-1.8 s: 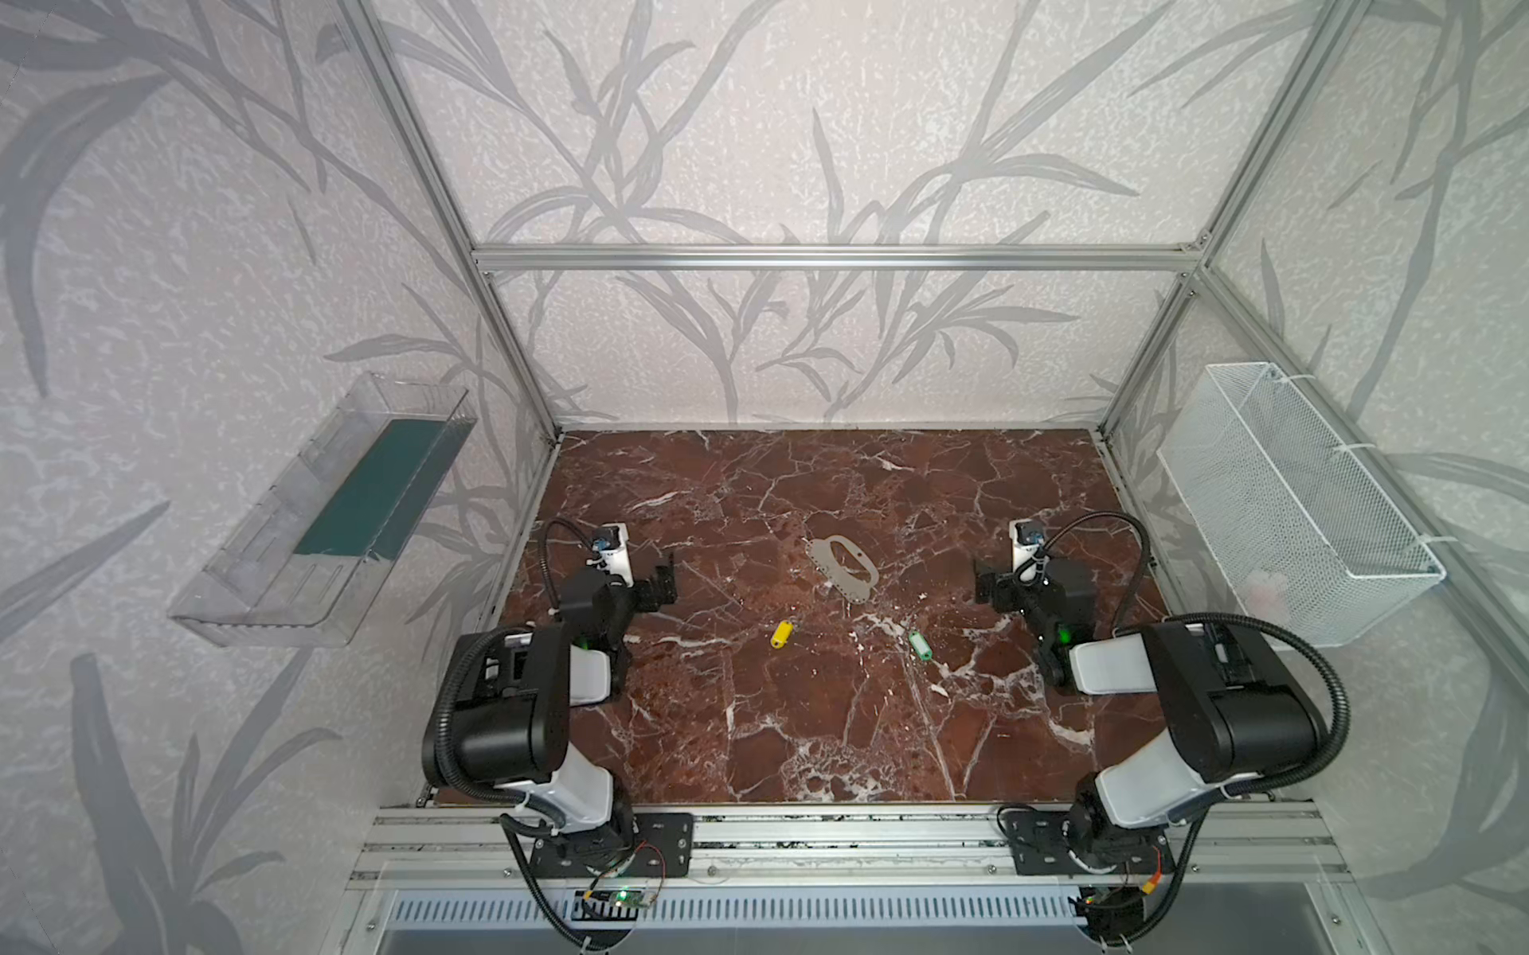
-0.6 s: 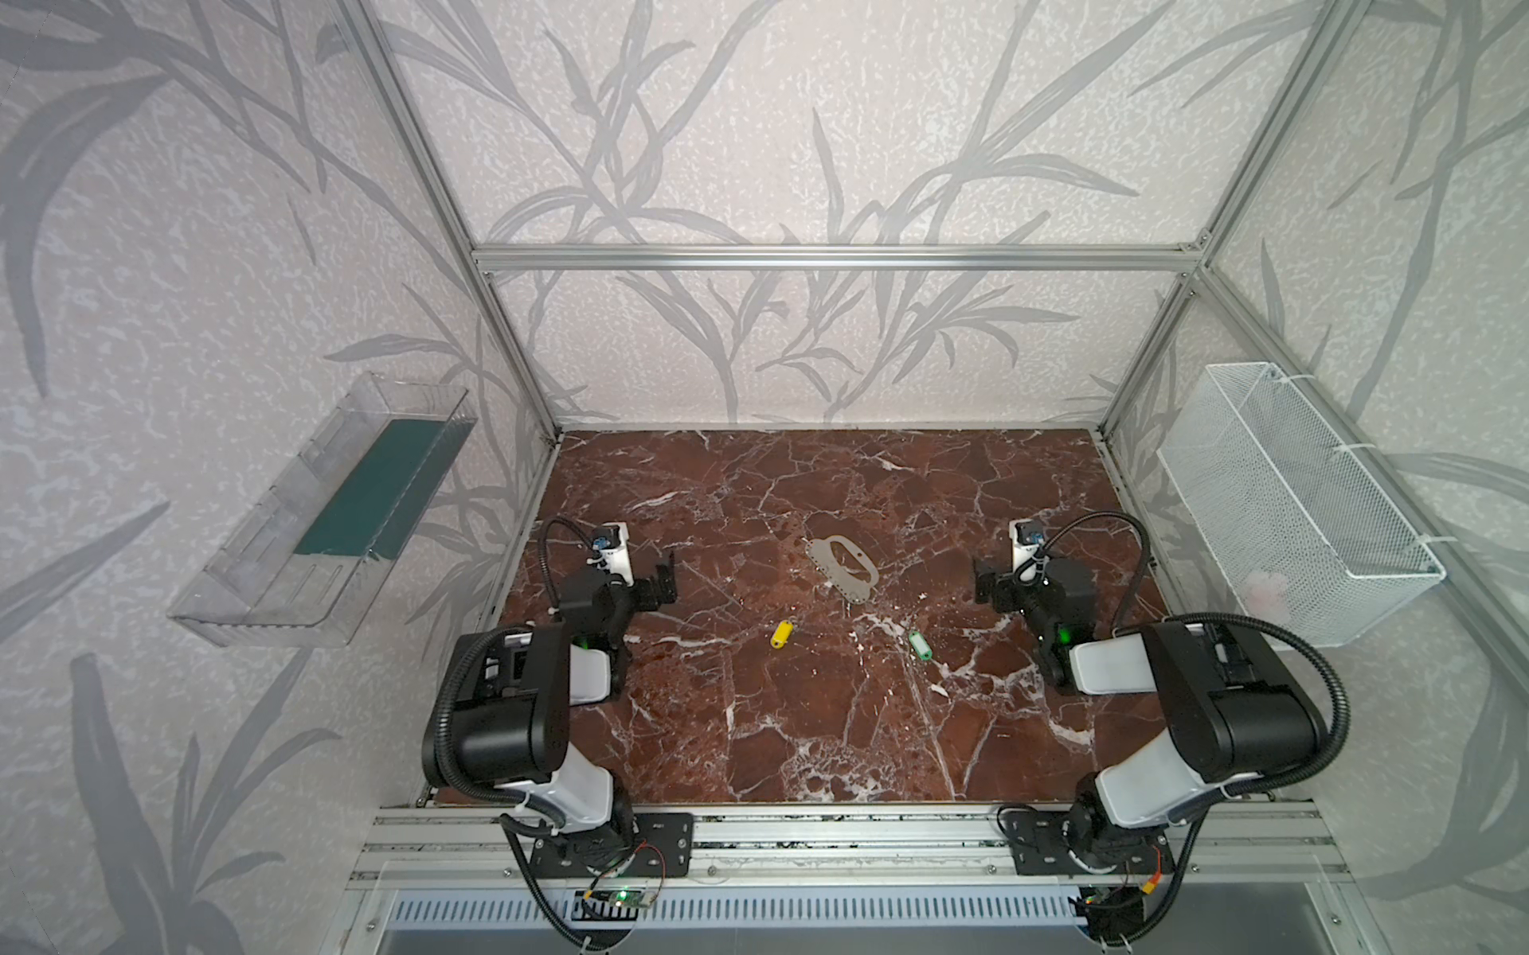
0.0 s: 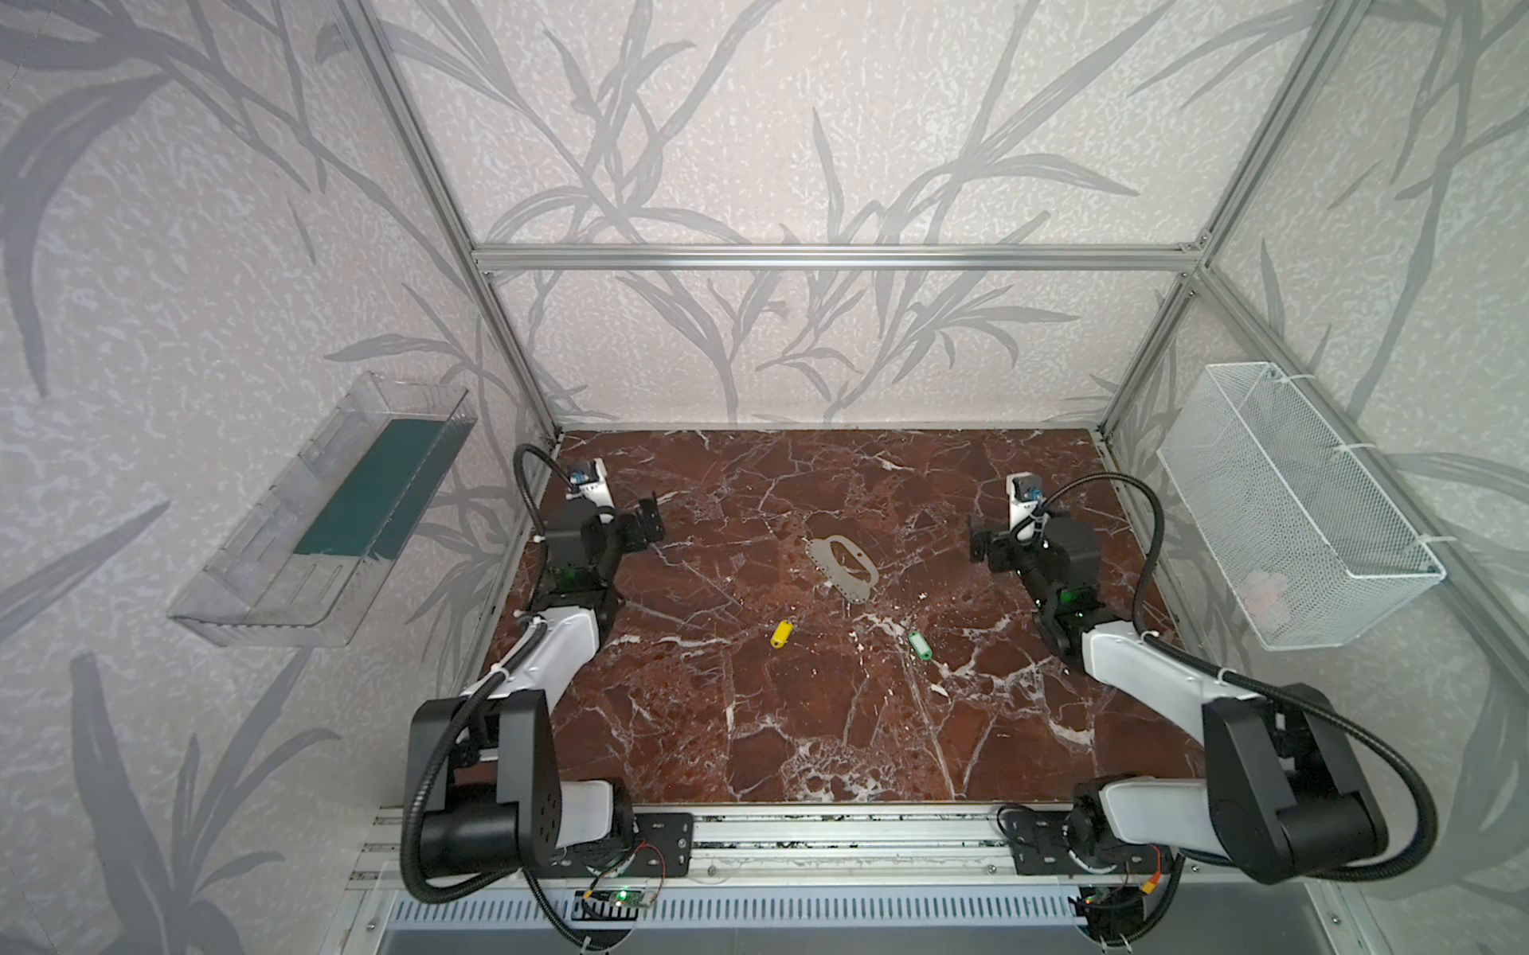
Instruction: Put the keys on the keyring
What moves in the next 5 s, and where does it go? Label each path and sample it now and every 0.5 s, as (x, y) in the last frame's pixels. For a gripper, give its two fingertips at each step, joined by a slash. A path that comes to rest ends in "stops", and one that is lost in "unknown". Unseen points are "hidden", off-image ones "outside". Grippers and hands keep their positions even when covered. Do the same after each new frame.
robot's left gripper: (595, 504)/(651, 495) (649, 511)/(702, 499) (730, 525)/(766, 523) (785, 530)/(812, 533) (800, 540)/(822, 546) (803, 545)/(818, 550) stops
robot's right gripper: (970, 514)/(1028, 504) (866, 493)/(910, 472) (879, 527)/(921, 517) (913, 534)/(956, 528) stops

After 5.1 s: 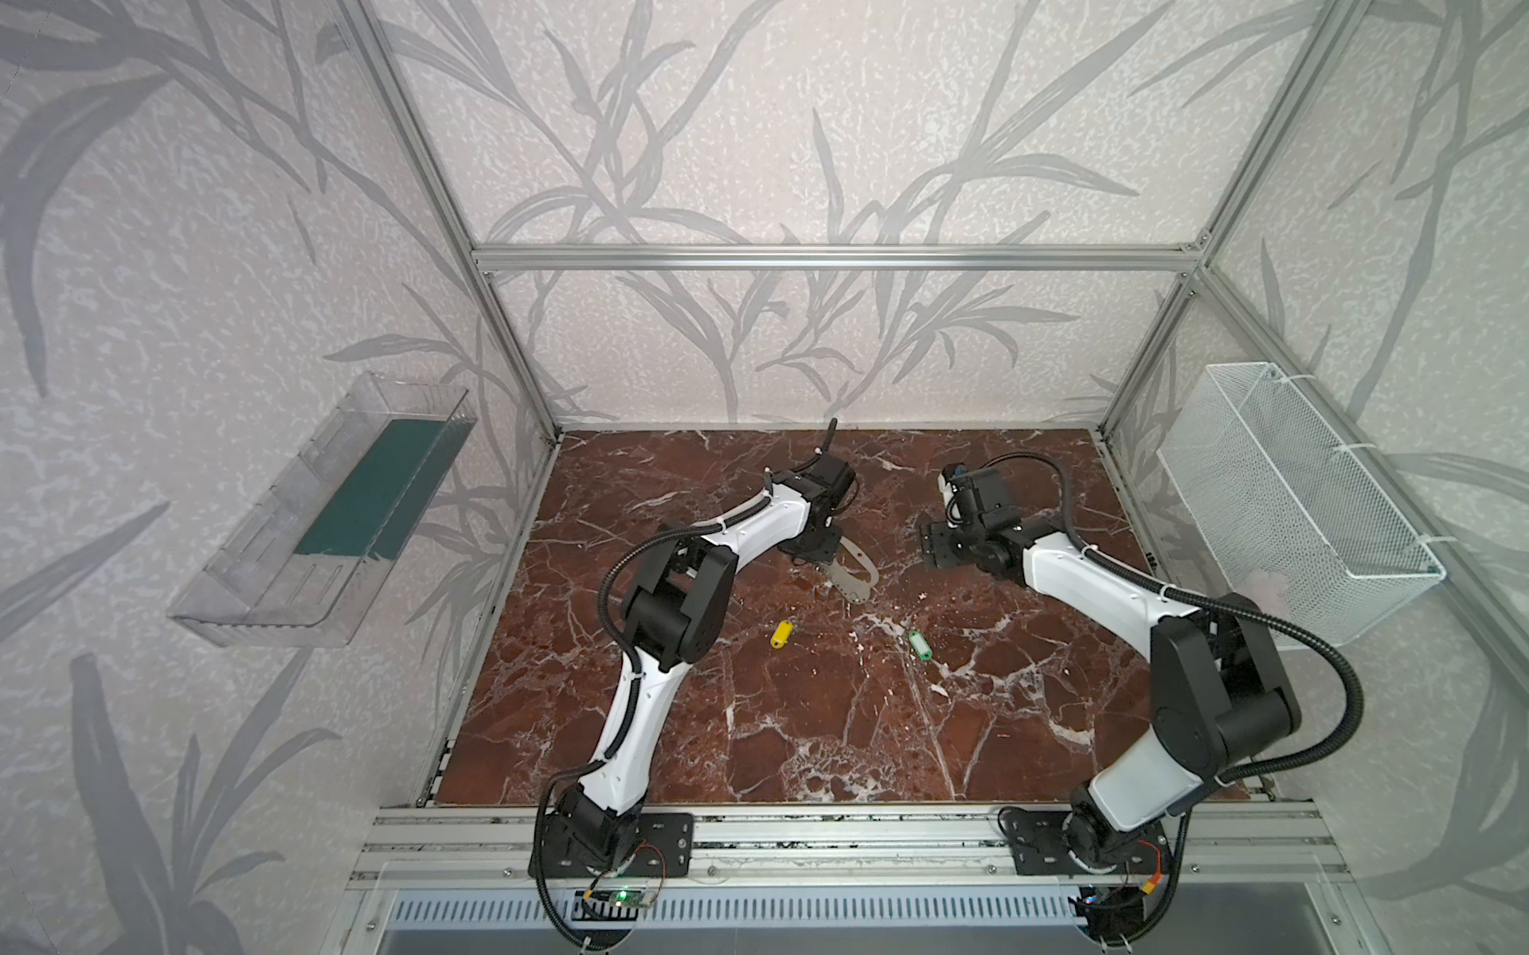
flat metal keyring holder: (843, 566) (843, 566) (843, 566) (843, 566) (843, 566) (837, 560) (836, 549) (842, 530) stops
robot's left gripper: (810, 551)/(815, 553) (810, 550)/(814, 552) (809, 550)/(814, 552) (810, 548)/(815, 550) (811, 549)/(813, 549) (808, 537)/(808, 537) (822, 485)/(823, 485) (837, 473)/(837, 473) stops
robot's right gripper: (924, 540)/(966, 534) (924, 540)/(966, 534) (924, 540)/(966, 534) (924, 540)/(966, 534) (924, 540)/(966, 534) (922, 543)/(964, 536) (904, 516)/(942, 508) (888, 507)/(907, 494) (884, 495)/(891, 484) (870, 487)/(872, 476) (854, 486)/(857, 473)

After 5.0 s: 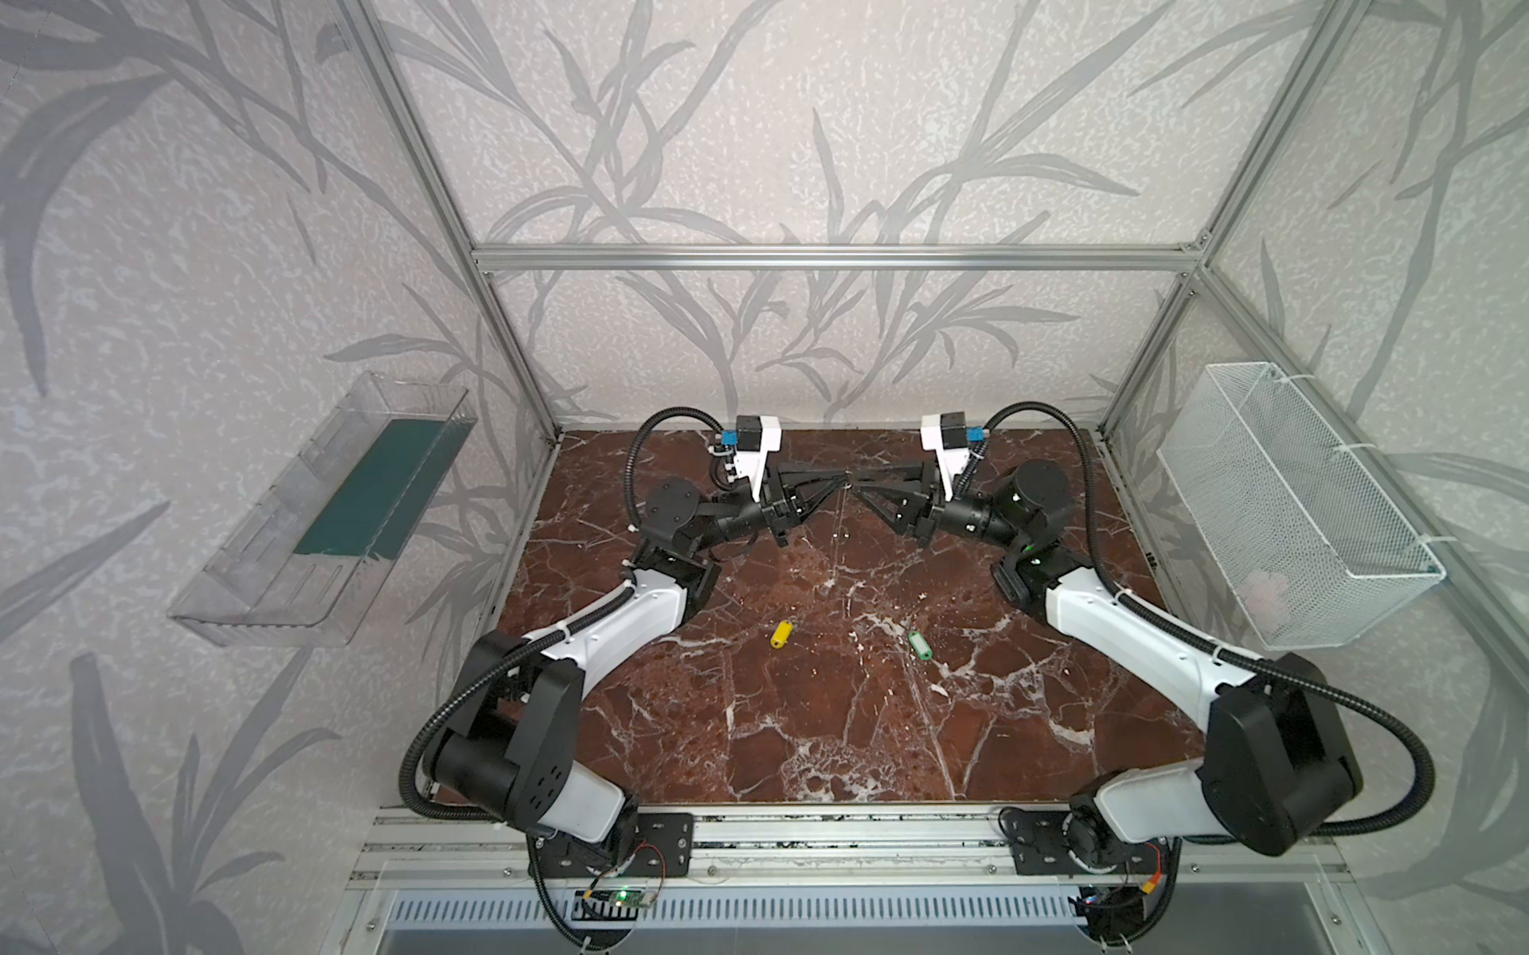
flat metal keyring holder: (839, 530) (839, 530) (839, 530) (839, 530) (839, 532) (841, 538) (843, 544) (848, 576) (853, 607) stops
robot's left gripper: (843, 477)/(843, 477) (843, 479)/(843, 479) (843, 479)/(843, 479) (843, 480)/(843, 480) (845, 482)/(845, 482) (844, 475)/(846, 484) (838, 476)/(844, 490) (826, 519)/(832, 529) (836, 557)/(842, 569) (847, 563)/(852, 576) (854, 564)/(860, 577)
robot's right gripper: (854, 486)/(857, 473) (849, 489)/(852, 477) (846, 490)/(849, 480) (847, 487)/(850, 479) (849, 482)/(850, 481) (848, 481)/(848, 481) (849, 503)/(849, 503) (863, 547)/(863, 547) (864, 568)/(864, 568) stops

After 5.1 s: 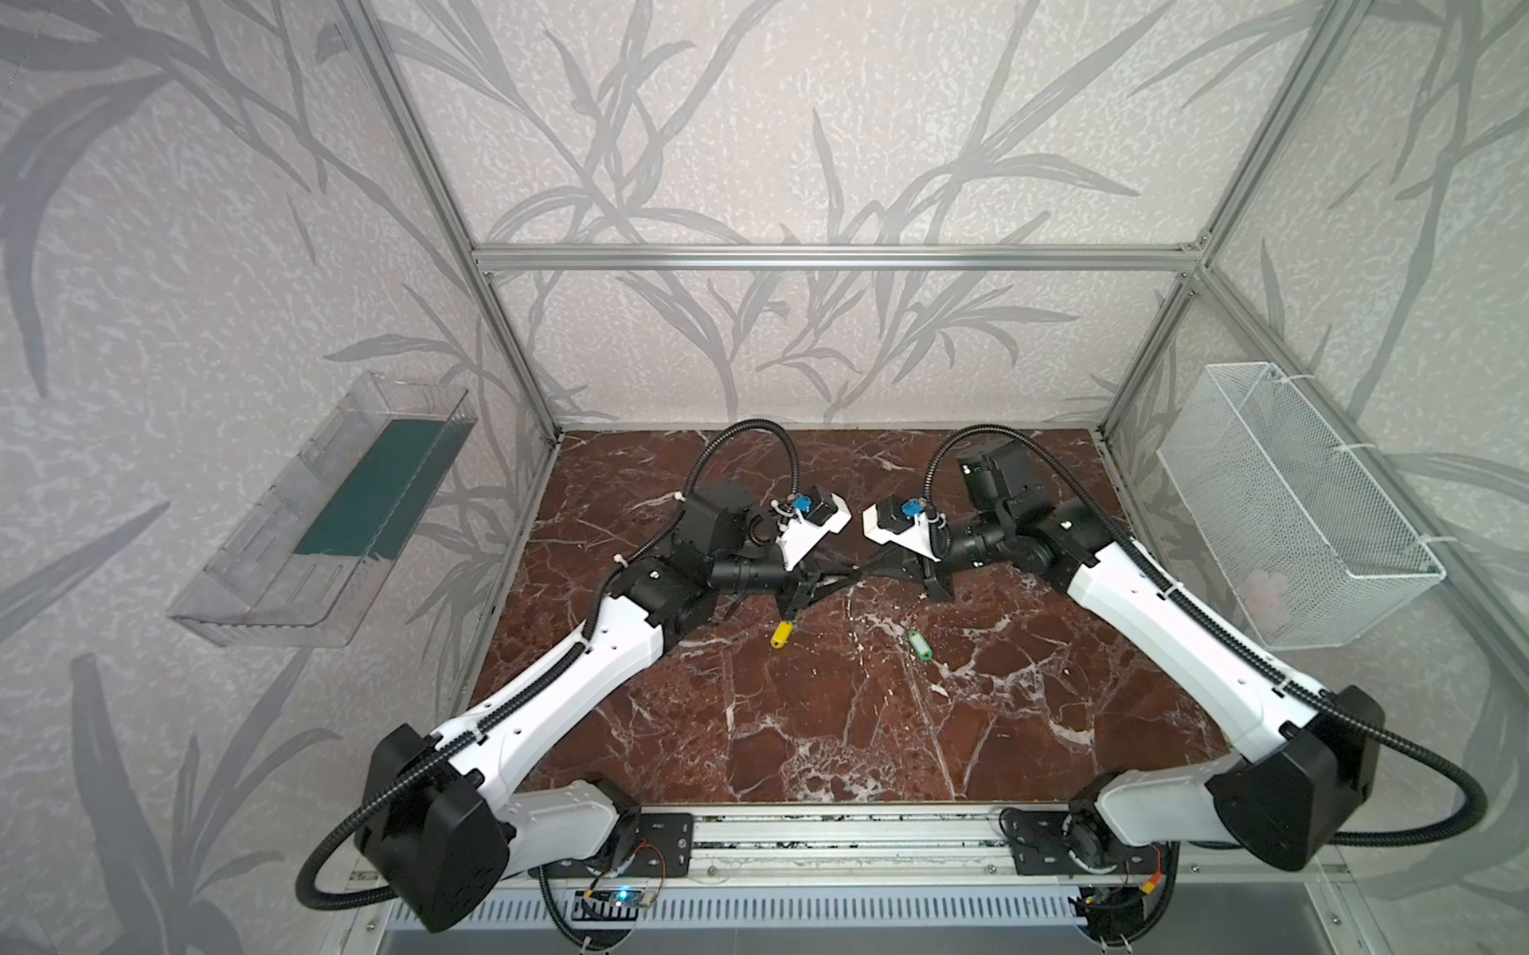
robot's left gripper: (856, 565)/(861, 577) (861, 576)/(861, 577) (845, 559)/(846, 559) (841, 531)/(841, 531) (837, 522)/(838, 522) (839, 525)/(839, 525) (842, 528)/(842, 528) (842, 528)/(842, 528) (843, 529)/(844, 529) (851, 537)/(851, 537) (857, 545)/(857, 545)
robot's right gripper: (859, 571)/(859, 571) (860, 570)/(860, 570) (864, 558)/(871, 526) (885, 539)/(911, 518) (908, 618)/(935, 612) (905, 637)/(931, 635) (900, 628)/(908, 627) (901, 626)/(901, 626) (898, 585)/(898, 585) (870, 546)/(870, 546) (865, 530)/(865, 530)

